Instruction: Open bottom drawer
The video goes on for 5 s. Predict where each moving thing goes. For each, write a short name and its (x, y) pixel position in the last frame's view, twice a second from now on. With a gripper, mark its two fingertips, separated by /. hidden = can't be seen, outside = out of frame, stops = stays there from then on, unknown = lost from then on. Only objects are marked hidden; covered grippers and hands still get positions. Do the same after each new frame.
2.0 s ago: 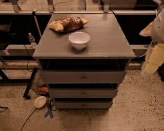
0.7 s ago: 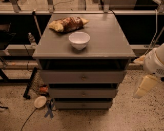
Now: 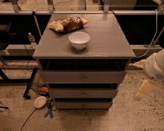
robot gripper with yellow fingers: (130, 65)/(136, 99) (131, 72)/(133, 104) (129, 80)/(129, 110) (129, 82)/(128, 111) (127, 85)/(125, 112) (125, 87)/(124, 114) (125, 91)/(123, 118) (123, 95)/(123, 122) (121, 97)/(120, 124) (118, 100)/(117, 125) (115, 101)/(114, 125)

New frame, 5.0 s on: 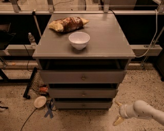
robot gripper with yellow fingers: (115, 101)/(114, 125) (110, 102)/(110, 124) (106, 101)/(107, 122) (104, 100)/(105, 120) (103, 99)/(103, 119) (102, 98)/(102, 118) (101, 98)/(100, 116) (98, 98)/(97, 115) (97, 98)/(96, 114) (96, 99)/(95, 107) (96, 100)/(95, 106)

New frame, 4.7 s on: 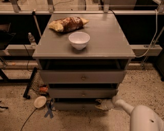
robot gripper with yellow fingers: (96, 100)/(95, 106) (96, 100)/(95, 106) (96, 100)/(95, 106) (96, 100)/(95, 106) (96, 100)/(95, 106) (96, 100)/(95, 106) (96, 100)/(95, 106) (96, 100)/(95, 106) (95, 100)/(95, 106) (95, 100)/(95, 108) (96, 99)/(95, 111)

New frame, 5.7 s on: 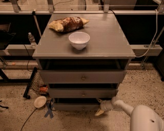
gray bottom drawer: (83, 105) (83, 106) (83, 107) (83, 108) (83, 109) (83, 109) (83, 110) (83, 111) stops
robot gripper with yellow fingers: (96, 98)/(95, 115) (96, 102)/(95, 114) (96, 105)/(95, 114) (95, 108)/(95, 114) (95, 109)/(95, 116) (96, 110)/(95, 117) (96, 112)/(95, 119) (96, 114)/(95, 121) (96, 118)/(95, 124) stops

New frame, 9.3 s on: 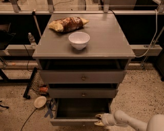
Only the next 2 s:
robot gripper with yellow fingers: (95, 116)/(94, 123) (95, 116)/(94, 123) (96, 115)/(95, 125) (96, 112)/(95, 128) (97, 110)/(96, 130)

